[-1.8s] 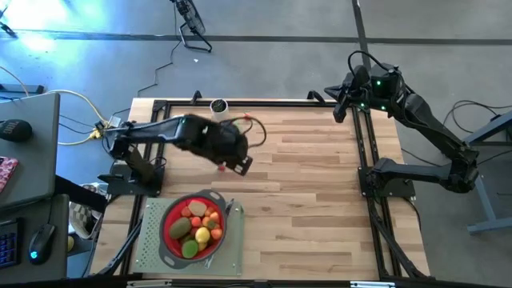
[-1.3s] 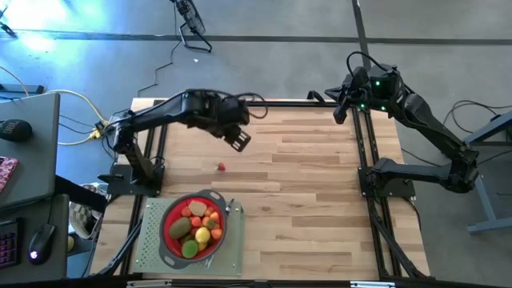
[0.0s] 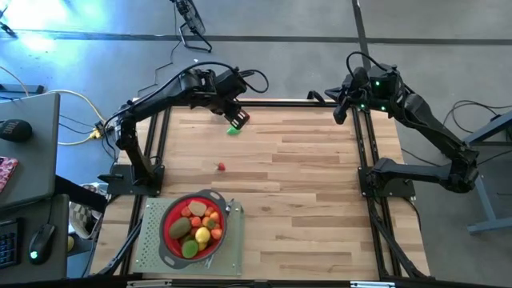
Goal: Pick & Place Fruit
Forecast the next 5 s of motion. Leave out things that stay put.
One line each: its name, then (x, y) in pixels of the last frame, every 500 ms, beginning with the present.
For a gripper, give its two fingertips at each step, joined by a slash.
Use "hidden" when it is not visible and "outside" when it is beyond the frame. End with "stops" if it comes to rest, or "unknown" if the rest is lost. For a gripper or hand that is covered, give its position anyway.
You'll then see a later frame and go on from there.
robot's left gripper: (231, 106)/(236, 111) (231, 108)/(236, 113) (231, 117)/(236, 123) (228, 117)/(238, 130) (228, 124)/(242, 132) (215, 149)/(229, 157) (219, 151)/(233, 159) (226, 150)/(239, 158) (207, 139)/(220, 148) (213, 142)/(228, 147) (229, 138)/(243, 142)

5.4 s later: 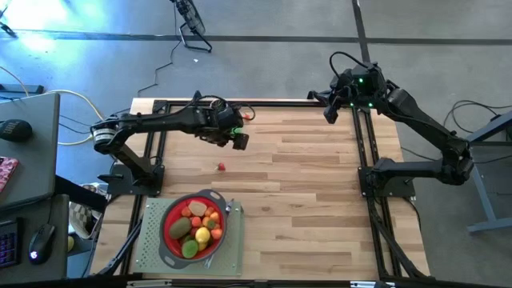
robot's left gripper: (226, 141)/(241, 144) (219, 162)/(235, 162) (216, 169)/(232, 168) (214, 167)/(229, 165) (212, 169)/(226, 166) (213, 168)/(225, 166) (216, 168)/(224, 166) (217, 167)/(223, 166) (217, 168)/(223, 167) (219, 167)/(226, 166) (230, 154)/(237, 154)

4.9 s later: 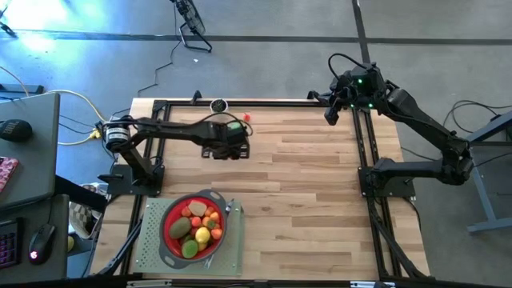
robot's left gripper: (228, 157)/(235, 157) (234, 140)/(241, 142) (224, 148)/(230, 152) (216, 186)/(222, 192) (196, 220)/(200, 228) (193, 221)/(199, 232) (194, 221)/(200, 231) (226, 202)/(230, 209) (240, 136)/(246, 140) (248, 105)/(255, 107) (242, 106)/(249, 108)

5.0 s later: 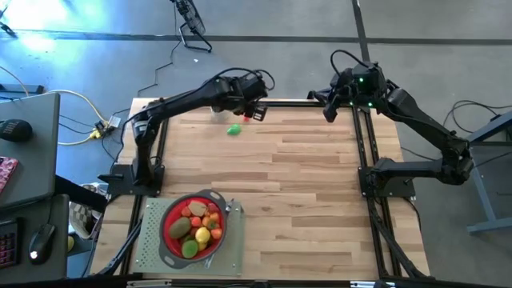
robot's left gripper: (242, 106)/(249, 108) (242, 110)/(249, 113) (237, 116)/(244, 118) (241, 127)/(247, 130) (244, 133)/(250, 137) (234, 137)/(236, 138) (222, 131)/(223, 132) (228, 128)/(228, 128) stops
robot's right gripper: (317, 94)/(317, 94) (318, 91)/(318, 91) (318, 93)/(319, 93) (318, 92)/(318, 92) (318, 91)/(318, 91) (317, 86)/(317, 86) stops

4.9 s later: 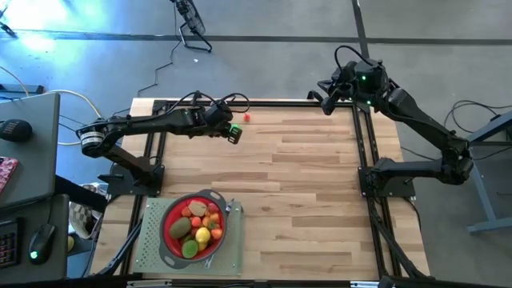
robot's left gripper: (230, 126)/(231, 127) (230, 126)/(231, 126) (230, 126)/(231, 127) (230, 126)/(231, 127) (227, 125)/(236, 130) (226, 126)/(238, 133) (231, 123)/(244, 128) stops

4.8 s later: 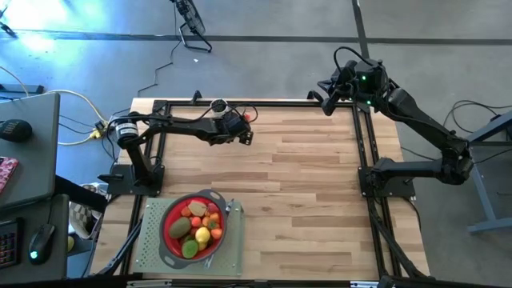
robot's left gripper: (230, 129)/(244, 133) (232, 128)/(246, 131) (232, 128)/(246, 131) (232, 128)/(246, 131) (231, 127)/(245, 129) (231, 127)/(245, 129) (229, 125)/(243, 127) (230, 126)/(243, 128) (235, 129)/(249, 130) (236, 130)/(249, 132) (243, 140)/(255, 143)

